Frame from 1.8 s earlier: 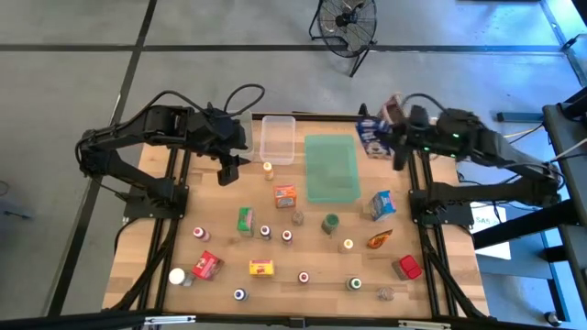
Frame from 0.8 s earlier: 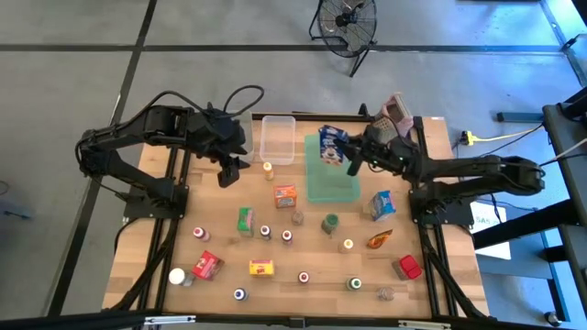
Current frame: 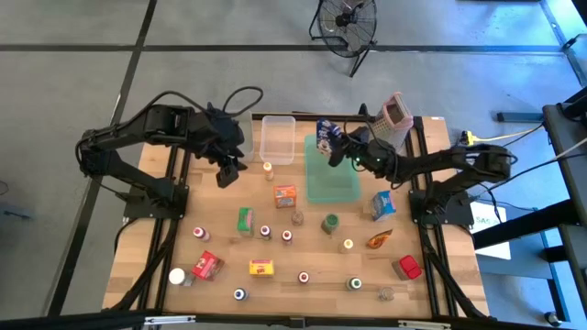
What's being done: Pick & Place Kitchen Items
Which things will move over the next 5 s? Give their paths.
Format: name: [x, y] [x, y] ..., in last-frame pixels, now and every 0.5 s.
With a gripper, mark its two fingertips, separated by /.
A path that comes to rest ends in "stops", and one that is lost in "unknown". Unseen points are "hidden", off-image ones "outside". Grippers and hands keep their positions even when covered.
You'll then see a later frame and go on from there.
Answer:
blue and white carton: [329, 138] [321, 141] [313, 144] stops
robot's left gripper: [243, 157]/[246, 168] [243, 146]/[246, 157] [241, 144]/[244, 155] [244, 148]/[247, 158] [244, 150]/[247, 160] [245, 153]/[247, 163] [245, 153]/[247, 163] [254, 149]/[256, 160] [271, 163]/[270, 173] [271, 172]/[271, 185] [251, 151]/[253, 164]
robot's right gripper: [328, 132]/[331, 130] [316, 135]/[320, 133] [308, 140]/[312, 138] [308, 138]/[312, 136] [305, 141]/[309, 139] [301, 146]/[310, 140] [301, 145]/[311, 138] [317, 142]/[327, 132] [344, 200]/[341, 188] [365, 224]/[358, 211] [369, 228]/[366, 215]

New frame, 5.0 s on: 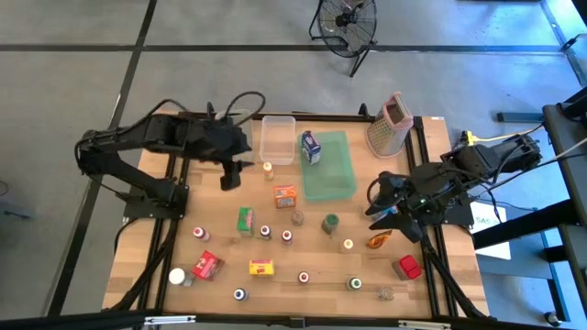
small orange bottle with white cap: [268, 171] [268, 171] [268, 171] [268, 171] [268, 171] [268, 171] [268, 171] [267, 171] [266, 166] [262, 154] [260, 135]
robot's left gripper: [251, 151]/[253, 164] [263, 153]/[259, 164] [262, 157]/[260, 167] [266, 161]/[264, 170] [269, 161]/[267, 171] [270, 164]/[268, 174] [269, 165]/[267, 175] [269, 167]/[267, 173] [267, 168]/[265, 173] [260, 166]/[259, 172] [264, 127]/[263, 134]
robot's right gripper: [369, 228]/[366, 215] [365, 224]/[363, 210] [363, 224]/[362, 210] [364, 224]/[363, 210] [364, 223]/[363, 210] [364, 223]/[363, 209] [364, 222]/[363, 208] [364, 222]/[363, 208] [364, 221]/[363, 207] stops

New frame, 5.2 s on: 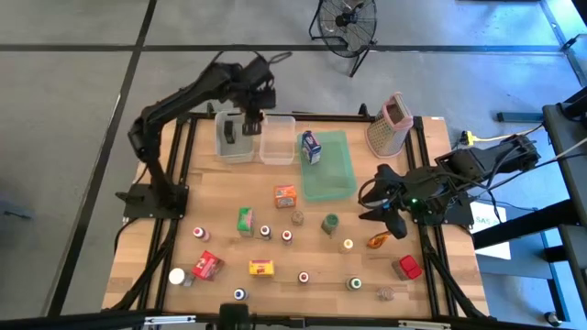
robot's left gripper: [263, 112]/[263, 119] [273, 113]/[273, 119] [272, 111]/[274, 116] [271, 118]/[273, 123] [271, 119]/[273, 124] [271, 118]/[273, 123] [270, 119]/[272, 124] [272, 119]/[275, 125] [281, 116]/[284, 121] [282, 116]/[284, 121] [284, 121]/[287, 127]

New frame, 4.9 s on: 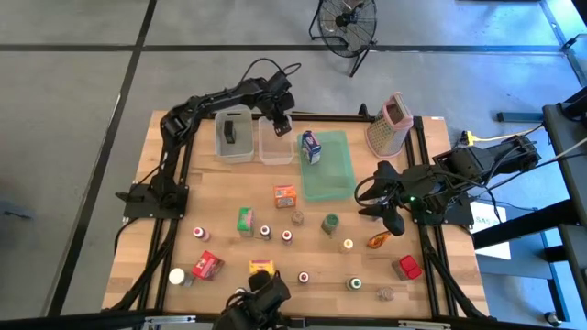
robot's left gripper: [284, 121]/[287, 127] [284, 121]/[286, 127] [284, 120]/[286, 126] [284, 121]/[287, 127] [286, 120]/[288, 126] [286, 103]/[290, 110] [272, 113]/[273, 121] [271, 156]/[271, 168] [261, 172]/[261, 187] [243, 198]/[239, 214] [227, 199]/[225, 218]
robot's right gripper: [359, 213]/[358, 200] [359, 213]/[359, 200] [359, 213]/[359, 200] [359, 213]/[359, 200] [359, 213]/[359, 200] [359, 213]/[359, 200] [356, 214]/[355, 200] [355, 214]/[354, 201] [353, 220]/[354, 207] [336, 225]/[339, 213] [330, 226]/[336, 216]

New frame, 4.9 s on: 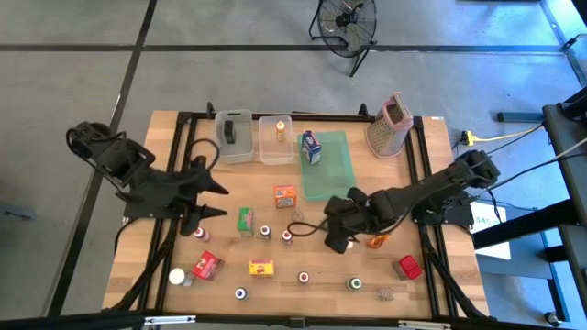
robot's left gripper: [229, 195]/[227, 214] [223, 197]/[223, 216] [225, 187]/[227, 206] [228, 205]/[229, 225] [226, 212]/[226, 232] stops
robot's right gripper: [329, 227]/[335, 216] [328, 227]/[339, 216] [328, 224]/[341, 213] [326, 229]/[339, 218] [327, 229]/[341, 219] [329, 235]/[343, 225] [325, 234]/[339, 225] [325, 228]/[339, 219] [323, 226]/[337, 216] stops

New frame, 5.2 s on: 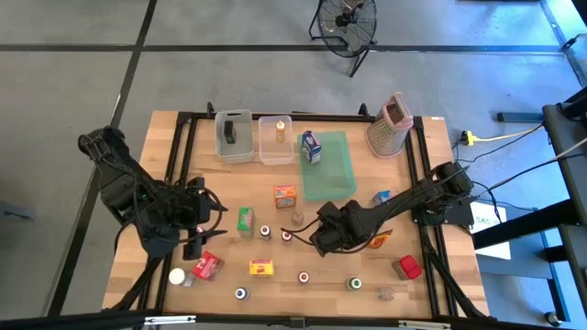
green spice jar: hidden hidden hidden [306, 241] [304, 265] [299, 267] [294, 244] [289, 222] [288, 212] stops
robot's left gripper: [227, 211]/[227, 231] [227, 210]/[227, 231] [231, 204]/[229, 224] [244, 189]/[241, 206] [266, 204]/[258, 216] [278, 216]/[270, 228] [260, 217]/[254, 234] [270, 205]/[266, 223] [276, 202]/[272, 220] [276, 202]/[271, 226] [280, 199]/[276, 226]
robot's right gripper: [322, 226]/[333, 217] [323, 226]/[332, 218] [321, 230]/[330, 221] [311, 242]/[316, 229] [303, 278]/[303, 265] [296, 289]/[296, 276] [289, 259]/[289, 243] [285, 222]/[289, 205] [287, 220]/[290, 203] stops

